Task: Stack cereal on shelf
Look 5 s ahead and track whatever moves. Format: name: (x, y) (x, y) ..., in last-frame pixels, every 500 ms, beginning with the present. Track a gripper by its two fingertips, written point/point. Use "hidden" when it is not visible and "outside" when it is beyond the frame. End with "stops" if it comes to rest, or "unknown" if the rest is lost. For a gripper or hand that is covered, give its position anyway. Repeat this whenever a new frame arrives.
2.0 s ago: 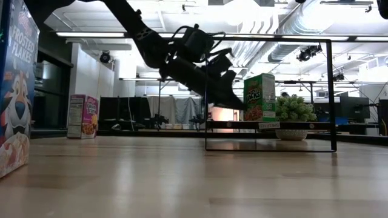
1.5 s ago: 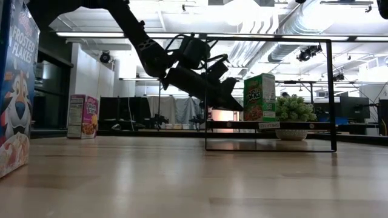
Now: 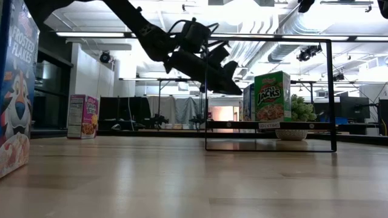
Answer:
robot's left gripper: (241, 93)/(241, 93) (228, 83)/(228, 83) (214, 72)/(214, 72) (220, 68)/(220, 68) (221, 68)/(221, 68) (214, 68)/(214, 68) (207, 71)/(207, 71) (207, 72)/(207, 72) (215, 71)/(215, 71) (241, 89)/(241, 89) (253, 98)/(253, 98)
robot's right gripper: outside outside (281, 28)/(292, 33) (294, 36)/(300, 38) (294, 53)/(294, 53) (299, 80)/(299, 80) (304, 93)/(304, 93) (304, 96)/(304, 96) (298, 104)/(298, 104) (291, 104)/(291, 104) (289, 102)/(289, 102)

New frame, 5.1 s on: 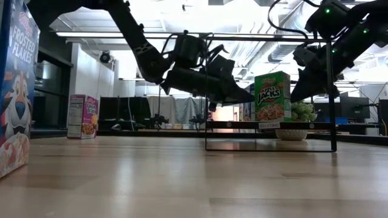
robot's left gripper: (255, 99)/(255, 99) (256, 97)/(256, 97) (251, 98)/(251, 98) (252, 97)/(252, 97) (251, 100)/(251, 100) (254, 98)/(254, 98) (255, 95)/(255, 95) (241, 86)/(241, 86) (218, 56)/(218, 56) (196, 42)/(196, 42) (196, 41)/(196, 41)
robot's right gripper: (288, 101)/(288, 101) (285, 97)/(285, 97) (282, 94)/(282, 94) (280, 91)/(280, 91) (280, 91)/(280, 91) (280, 91)/(280, 91) (280, 91)/(280, 91) (291, 95)/(291, 95) (299, 80)/(299, 80) (294, 72)/(294, 72) (292, 68)/(292, 68)

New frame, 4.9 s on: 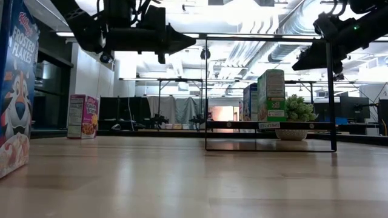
purple Raisin Bran cereal box: (83, 117) (83, 117) (83, 117) (83, 117) (83, 117) (83, 117) (83, 117) (96, 109) (148, 57) (219, 39) (258, 47)
robot's left gripper: (196, 41)/(196, 41) (192, 41)/(193, 41) (157, 42)/(164, 36) (95, 69)/(111, 72) (79, 87)/(97, 91) (77, 105)/(96, 106) (78, 106)/(95, 107) (89, 103)/(98, 102) (144, 44)/(148, 39) (225, 15)/(227, 7) (256, 53)/(259, 49)
robot's right gripper: (292, 69)/(293, 69) (288, 59)/(288, 59) stops

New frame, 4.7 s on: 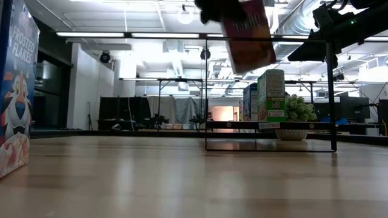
purple Raisin Bran cereal box: (249, 36) (264, 55) (279, 75) (277, 84) (272, 89) stops
robot's left gripper: (242, 28)/(244, 23) (264, 61)/(266, 56) (274, 71)/(277, 67) (273, 72)/(278, 67) (262, 56)/(267, 48) (244, 50)/(246, 46) (229, 60)/(229, 60) (234, 72)/(234, 72) (240, 73)/(240, 73) (254, 86)/(254, 86) (253, 89)/(253, 89)

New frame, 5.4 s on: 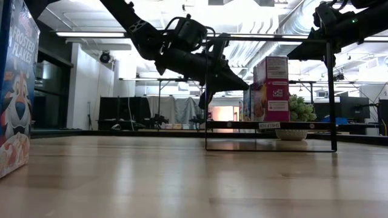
robot's left gripper: (249, 88)/(249, 88) (255, 96)/(255, 96) (254, 99)/(254, 99) (261, 85)/(261, 85) (257, 86)/(257, 86) (239, 85)/(239, 85) (215, 55)/(215, 55) (196, 32)/(196, 32) (196, 34)/(196, 34) (194, 35)/(194, 35) (193, 37)/(193, 37)
robot's right gripper: (287, 58)/(287, 58) (287, 58)/(287, 58) (287, 58)/(287, 58) (287, 58)/(287, 58) (287, 58)/(287, 58) (287, 58)/(287, 58) (288, 59)/(288, 59) (287, 57)/(287, 57) (283, 45)/(283, 45) (281, 27)/(281, 31) (282, 33)/(283, 44)

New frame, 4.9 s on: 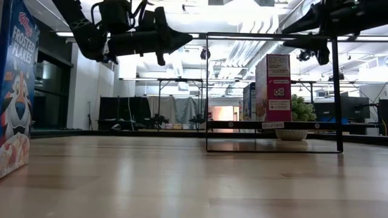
robot's left gripper: (193, 38)/(193, 38) (197, 27)/(197, 27) (195, 27)/(195, 27) (195, 28)/(195, 28) (194, 27)/(194, 27) stops
robot's right gripper: (282, 33)/(283, 44) (285, 3)/(282, 18) (299, 4)/(304, 17) outside outside outside outside outside outside outside outside

